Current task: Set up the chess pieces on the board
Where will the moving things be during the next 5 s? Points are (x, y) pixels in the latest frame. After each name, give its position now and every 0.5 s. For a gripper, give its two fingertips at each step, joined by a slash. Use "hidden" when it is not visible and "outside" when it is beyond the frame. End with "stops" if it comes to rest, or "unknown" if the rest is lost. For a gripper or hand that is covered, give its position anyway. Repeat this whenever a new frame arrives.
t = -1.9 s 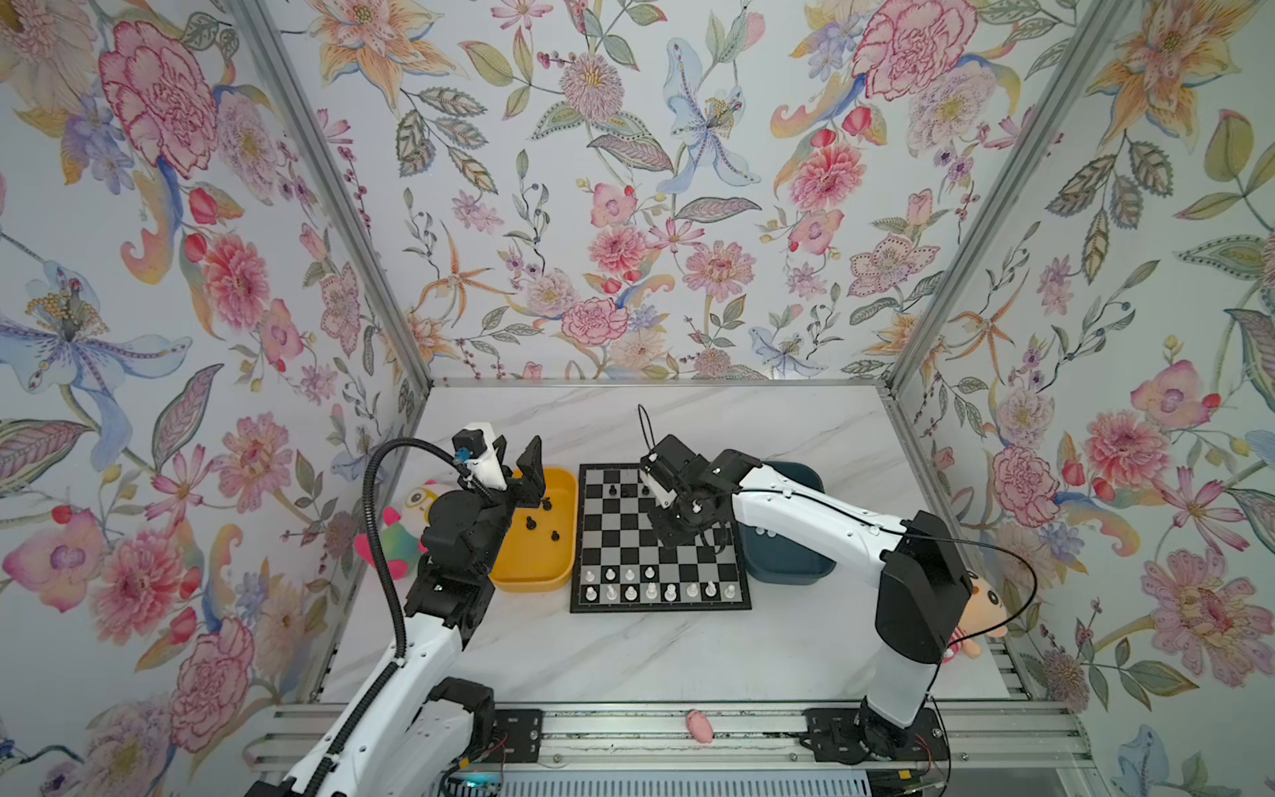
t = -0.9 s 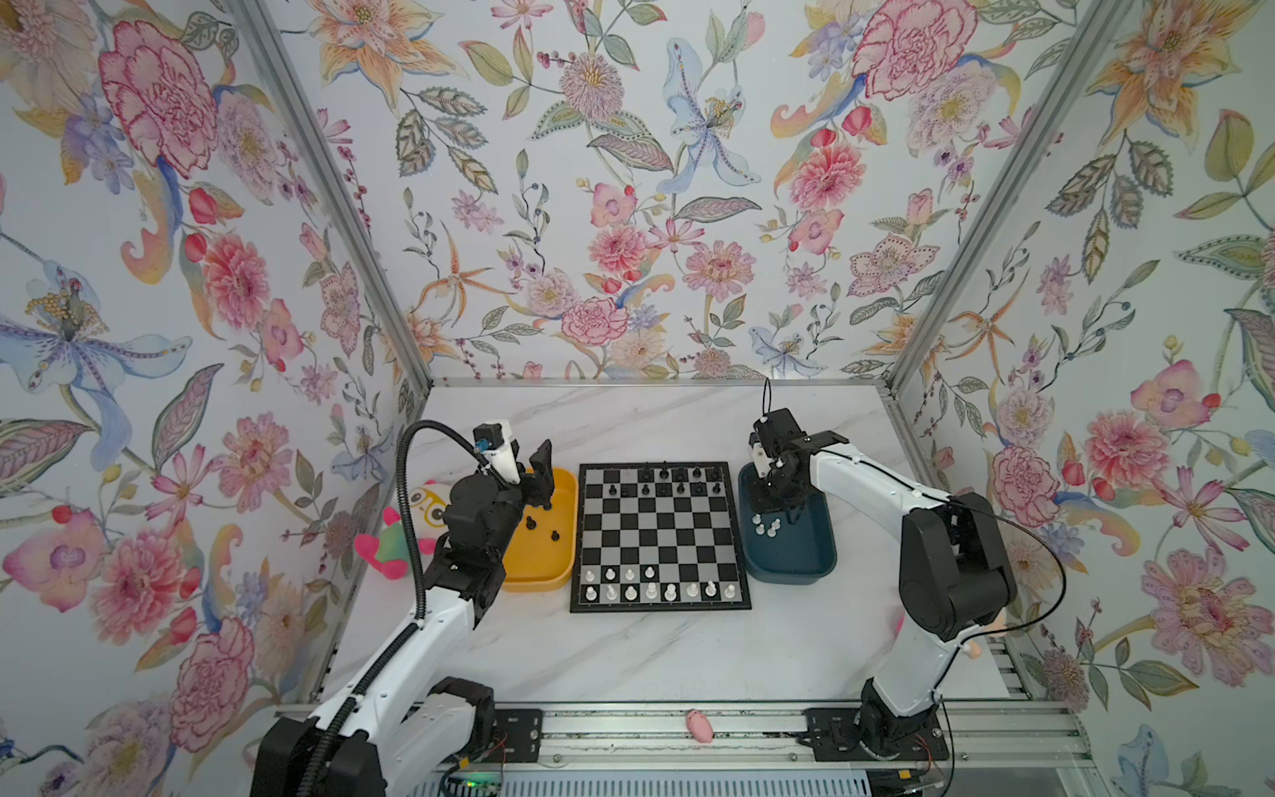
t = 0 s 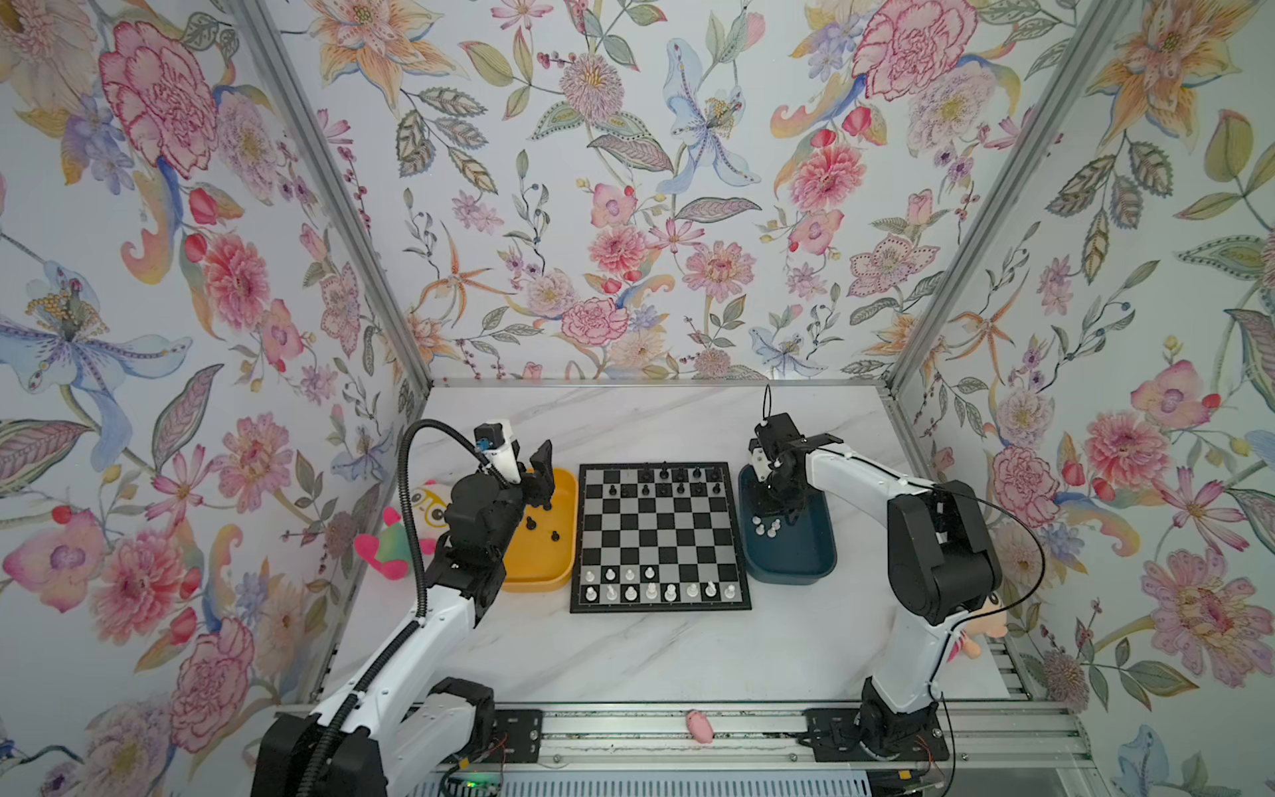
white pawn: (757, 518) (757, 518) (757, 518) (757, 516) hidden hidden hidden hidden hidden hidden (669, 572)
robot's right gripper: (753, 512)/(763, 511) (753, 516)/(761, 515) (755, 517)/(759, 516) (757, 517)/(759, 517) (754, 498)/(757, 498) (713, 511)/(717, 510) (676, 547)/(678, 546) (670, 559)/(673, 558) (668, 570)/(670, 569) stops

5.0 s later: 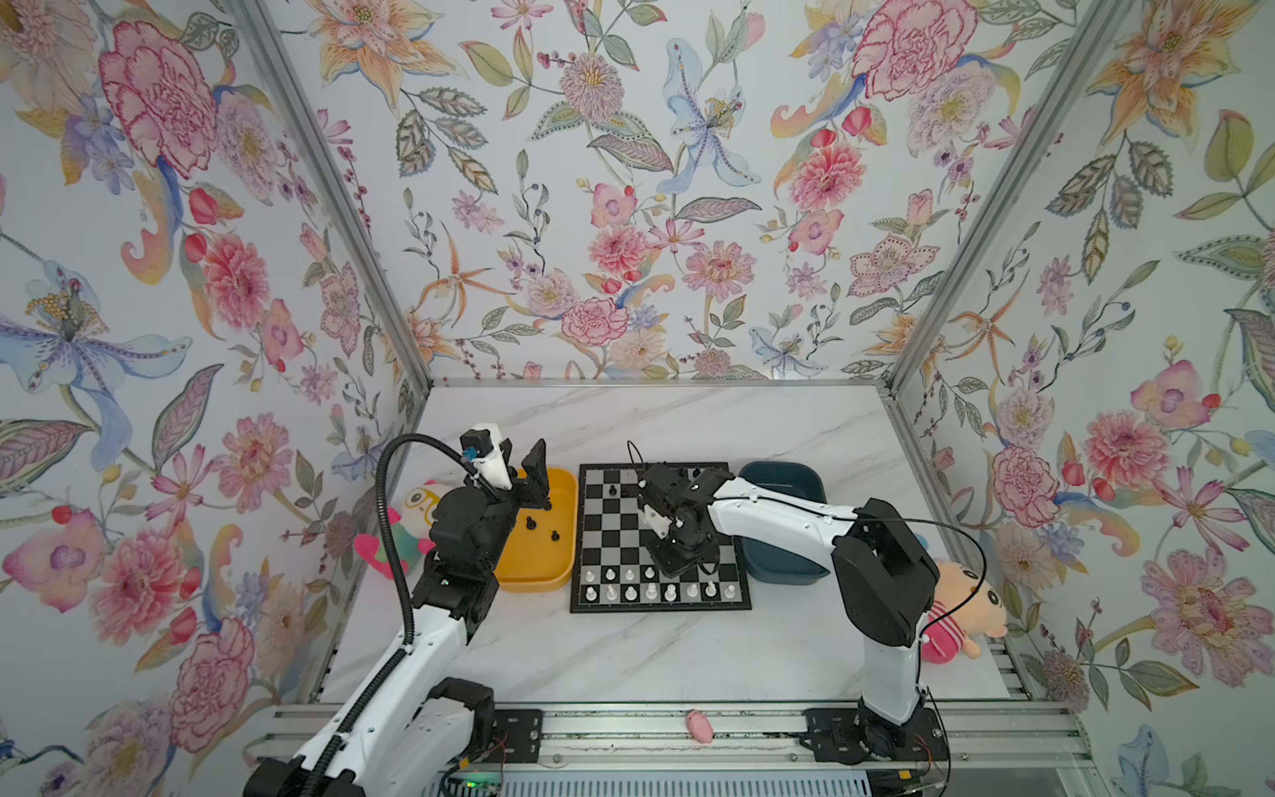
robot's right gripper: (664, 573)/(671, 569) (680, 543)/(689, 539) (739, 505)/(749, 503) (764, 510)/(772, 509) (757, 517)/(765, 516) (757, 525)/(766, 524) (756, 527)/(764, 526) (757, 528)/(763, 527) (759, 528)/(761, 528) (760, 518)/(762, 517) (725, 523)/(728, 522)

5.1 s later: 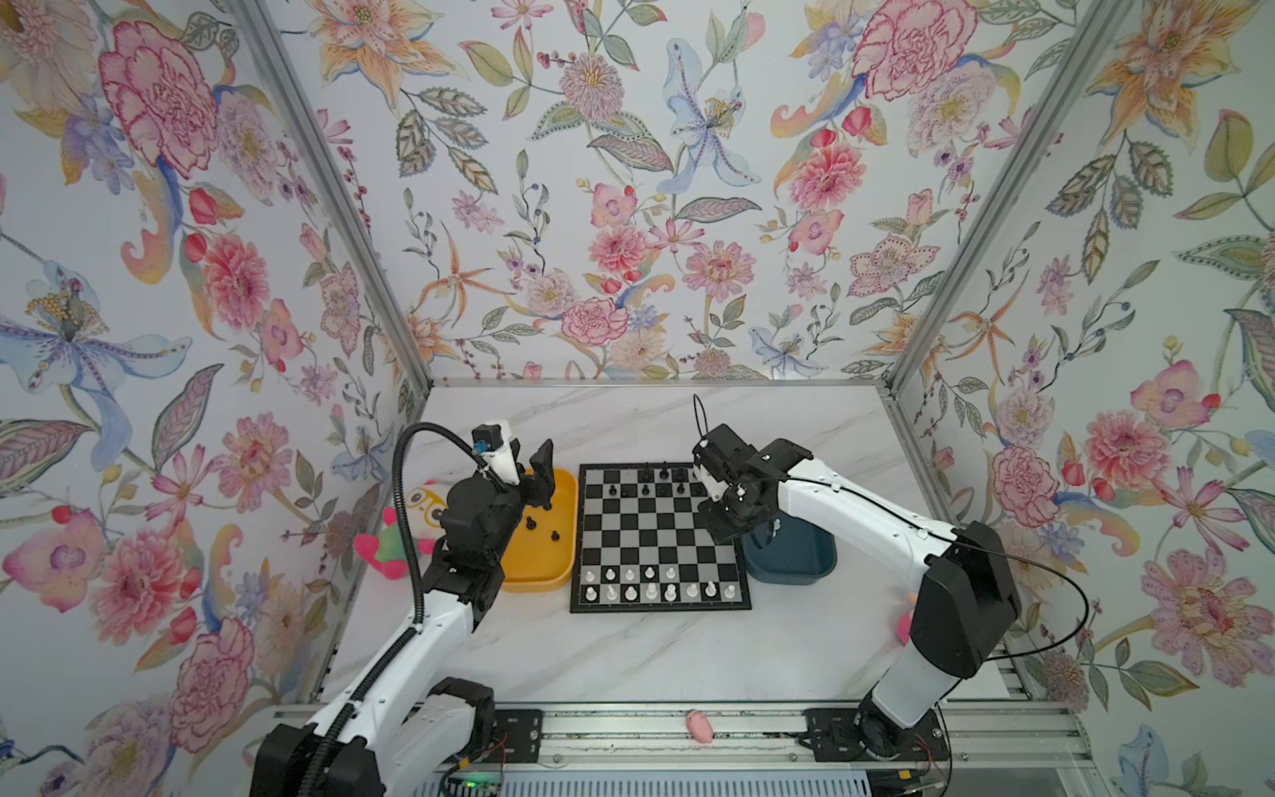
robot's left gripper: (519, 442)/(550, 442) (520, 441)/(551, 442) (520, 443)/(551, 444) (520, 443)/(551, 444) (520, 443)/(551, 444) (520, 445)/(551, 446) (522, 428)/(550, 426) (520, 481)/(544, 479) (525, 505)/(545, 504) (515, 513)/(534, 512) (518, 515)/(533, 513)
robot's right gripper: (719, 530)/(721, 529) (691, 557)/(693, 556) (687, 566)/(689, 565) (687, 570)/(689, 569) (684, 573)/(693, 569) (684, 540)/(695, 535) (692, 477)/(704, 473) (717, 450)/(729, 448) stops

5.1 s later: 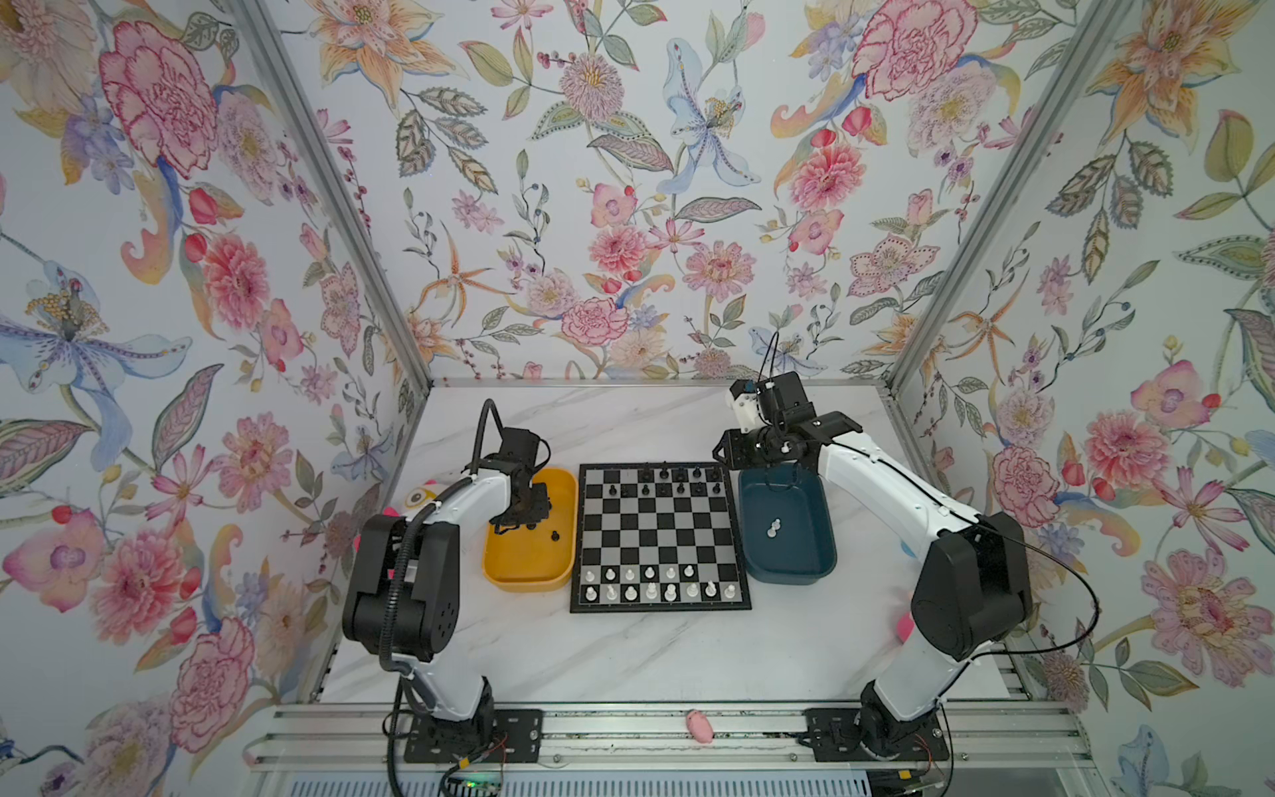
robot's left gripper: (518, 515)/(532, 513) (523, 518)/(533, 517) (527, 519)/(533, 518) (528, 519)/(533, 518) (526, 508)/(531, 507) (538, 477)/(543, 477) (572, 447)/(578, 447) (617, 434)/(622, 435) (627, 447)/(632, 448) (627, 461)/(632, 462) (628, 464)/(632, 465)

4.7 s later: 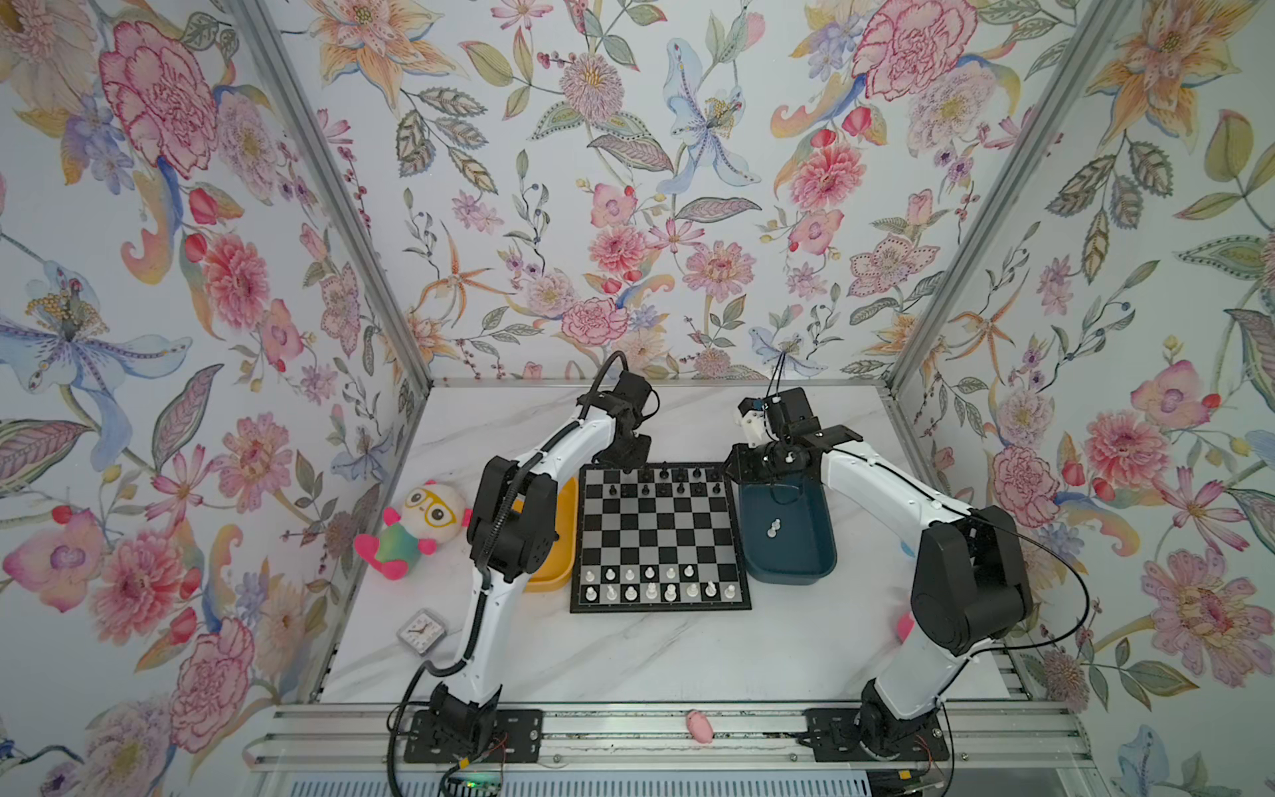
robot's left gripper: (628, 462)/(632, 463) (629, 464)/(633, 465) (630, 467)/(635, 468) (628, 468)/(638, 470) (627, 468)/(637, 471) (626, 437)/(637, 440) (563, 466)/(577, 467) (535, 519)/(547, 518) (544, 526)/(555, 526) stops

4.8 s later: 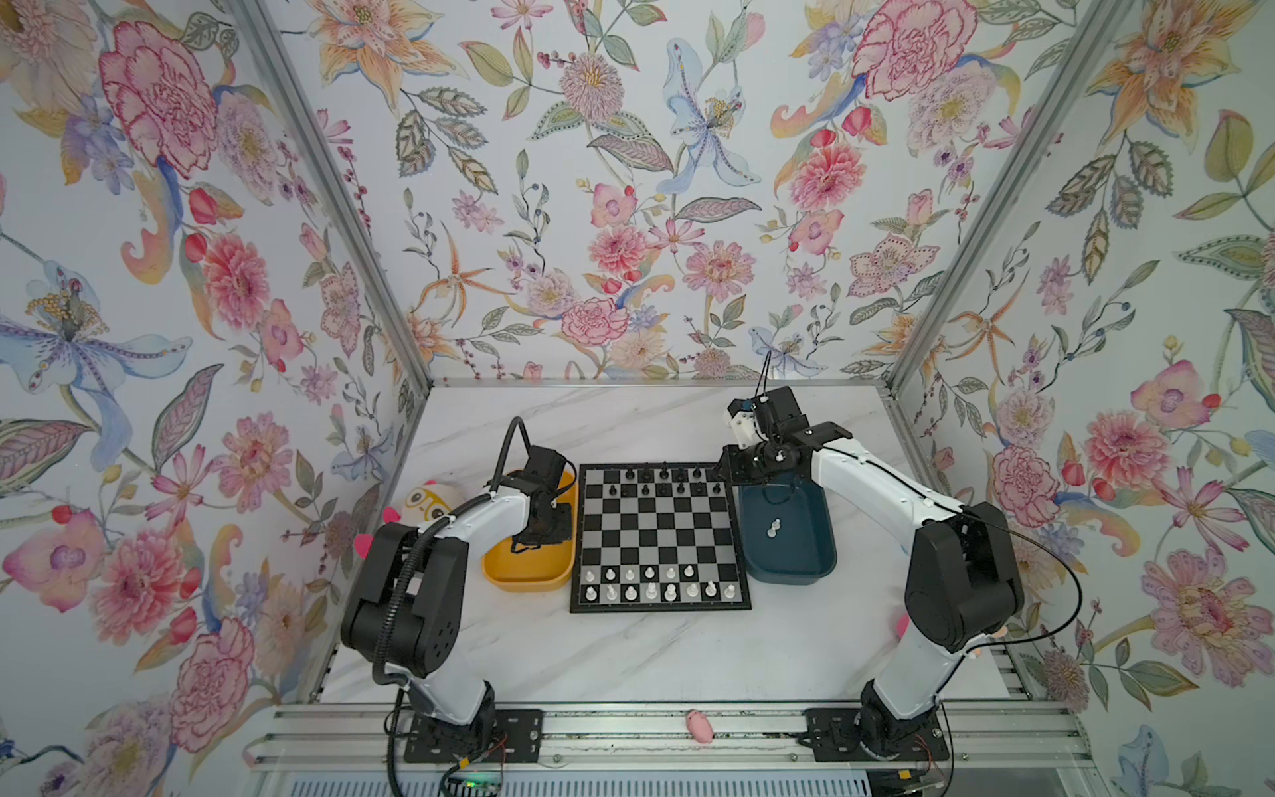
robot's left gripper: (547, 534)/(557, 533) (550, 534)/(558, 533) (552, 535)/(557, 535) (548, 531)/(552, 531) (553, 486)/(558, 486) (586, 475)/(590, 475) (593, 483)/(597, 484) stops

